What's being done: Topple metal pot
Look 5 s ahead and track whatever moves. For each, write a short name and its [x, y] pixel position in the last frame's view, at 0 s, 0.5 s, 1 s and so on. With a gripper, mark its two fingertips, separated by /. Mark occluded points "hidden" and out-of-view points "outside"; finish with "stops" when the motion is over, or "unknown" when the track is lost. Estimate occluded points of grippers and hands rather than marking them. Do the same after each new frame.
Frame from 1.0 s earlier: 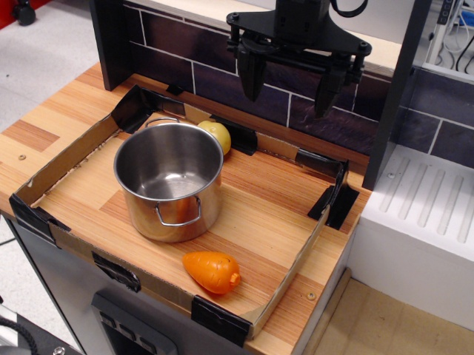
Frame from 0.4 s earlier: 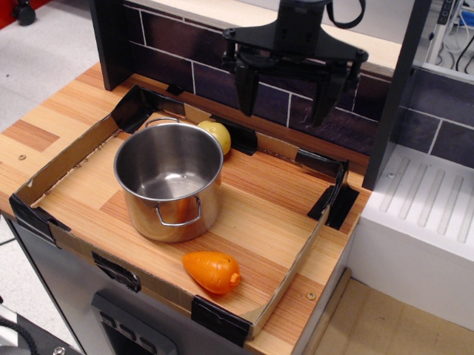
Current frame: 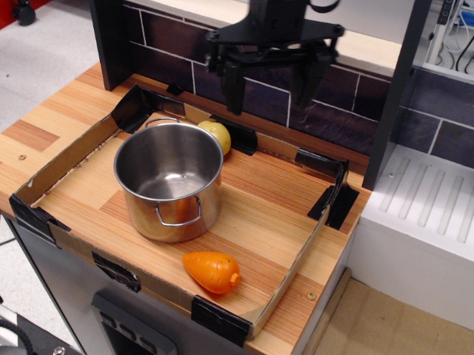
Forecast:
metal pot: [170, 181] [170, 181] [170, 181] [171, 181] [169, 177] [160, 171] [166, 161] [188, 150] [178, 152] [159, 160] [147, 162]
black robot gripper: [235, 114]/[302, 108] [203, 137]/[263, 125] [193, 161]/[250, 149] [202, 162]/[239, 154] [212, 150]/[224, 147] [198, 142]/[211, 139] [178, 122]/[190, 117] [175, 107]/[187, 103] [163, 112]/[175, 108] [109, 128]/[130, 120] [61, 118]/[107, 103]

